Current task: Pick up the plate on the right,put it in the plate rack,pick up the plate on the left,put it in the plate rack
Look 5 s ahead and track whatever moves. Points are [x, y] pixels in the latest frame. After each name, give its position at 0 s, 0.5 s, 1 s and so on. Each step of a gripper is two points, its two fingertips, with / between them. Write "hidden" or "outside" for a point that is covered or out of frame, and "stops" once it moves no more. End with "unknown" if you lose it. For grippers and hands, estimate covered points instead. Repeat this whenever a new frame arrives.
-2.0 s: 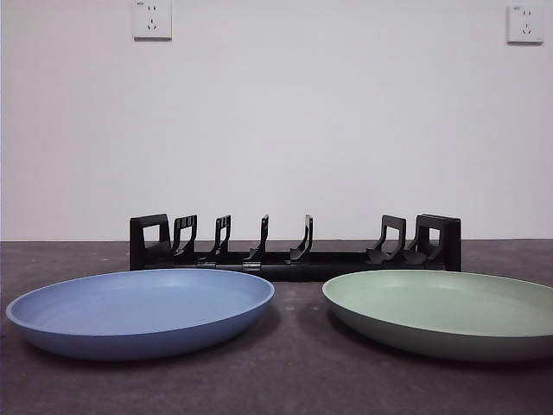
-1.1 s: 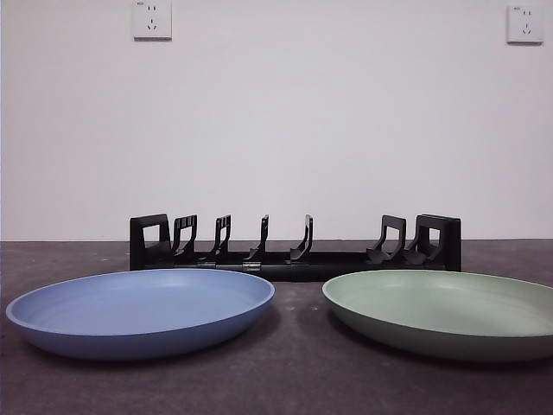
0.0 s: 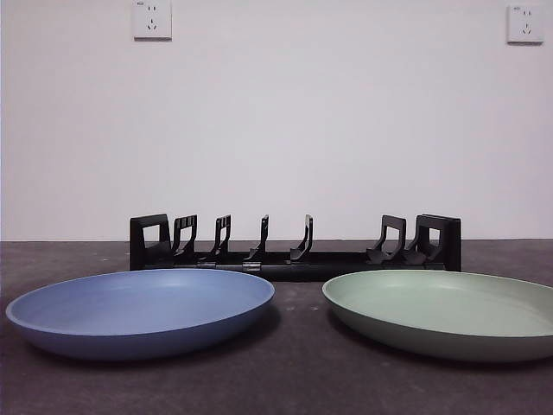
green plate: [451, 315] [451, 315] [451, 315] [451, 315] [451, 315] [451, 315] [447, 313] [432, 241] [407, 101] [363, 23] [293, 15]
right gripper: outside outside outside [522, 186]/[551, 195] [517, 270]/[551, 278] [524, 301]/[551, 308] [538, 301]/[548, 306] [522, 229]/[531, 233] [496, 85]/[505, 95] [460, 4]/[468, 20] [402, 9]/[409, 23]

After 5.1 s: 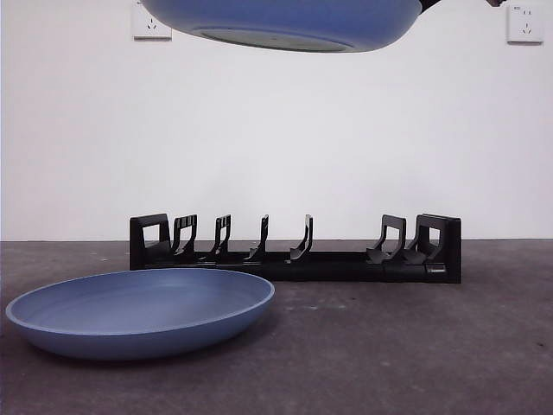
green plate: [279, 14] [275, 10] [276, 9] [273, 8] [259, 19] [237, 42] [219, 43] [203, 78] [209, 145] [208, 186] [204, 193]
left gripper: outside outside [142, 47]/[177, 0] [162, 29]/[178, 2] [170, 22]/[175, 12] [178, 21]/[180, 13] [205, 3]/[199, 0] [210, 46]/[201, 46] [220, 130]/[210, 129] [221, 174]/[211, 172] [218, 181]/[208, 179]
right gripper: [391, 10]/[397, 24] [386, 8]/[392, 22] [388, 7]/[394, 21] [383, 6]/[389, 21] [363, 11]/[375, 34] [341, 0]/[367, 33] outside outside [404, 39]/[473, 83] [398, 44]/[467, 87] [396, 44]/[464, 87]

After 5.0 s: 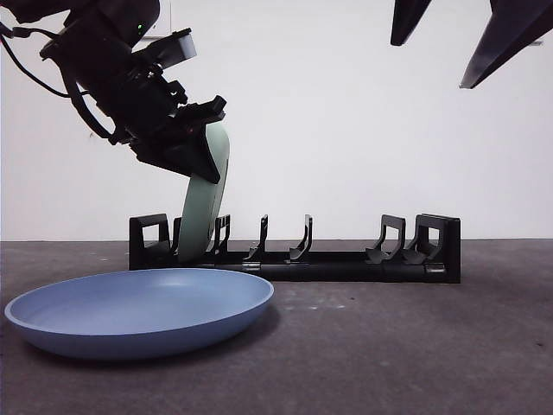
blue plate: [140, 313] [140, 313] [140, 313] [140, 313] [140, 313] [138, 313] [146, 290] [233, 166] [338, 65] [369, 35] [367, 34]
left gripper: [218, 181]/[207, 179] [223, 173]/[200, 175] [216, 96]/[191, 105] outside outside outside outside outside [173, 28]/[212, 0] [212, 27]/[235, 0] [234, 21]/[242, 5]
right gripper: [396, 44]/[464, 87] [394, 44]/[463, 87] [378, 39]/[444, 82] [284, 157]/[349, 188] [234, 267]/[301, 284] [241, 301]/[289, 310] [267, 278]/[277, 279] [343, 150]/[353, 153] [436, 89]/[444, 102] [461, 75]/[467, 92] [452, 60]/[462, 92]

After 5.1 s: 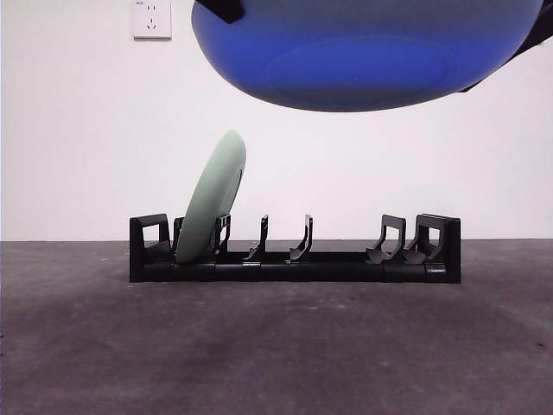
blue plate: [366, 35] [329, 21] [322, 12] [327, 76] [305, 148] [296, 195] [299, 199] [302, 202] stops
left gripper: [237, 20]/[242, 7] outside outside [350, 36]/[340, 37] [329, 127]/[318, 127] [322, 177]/[312, 176] [324, 179]/[310, 180] [331, 93]/[315, 100] outside outside outside

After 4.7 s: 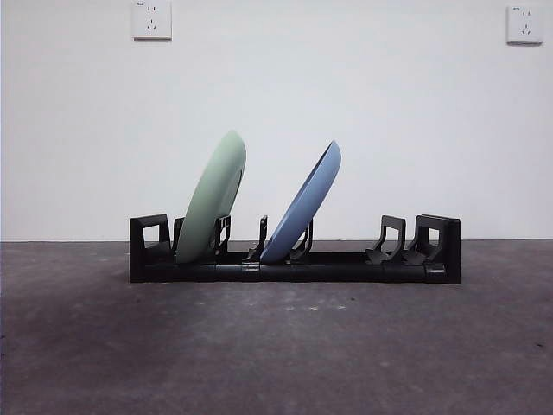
right gripper: outside outside outside outside outside [445, 0]/[494, 16] [431, 0]/[479, 3] outside outside outside outside

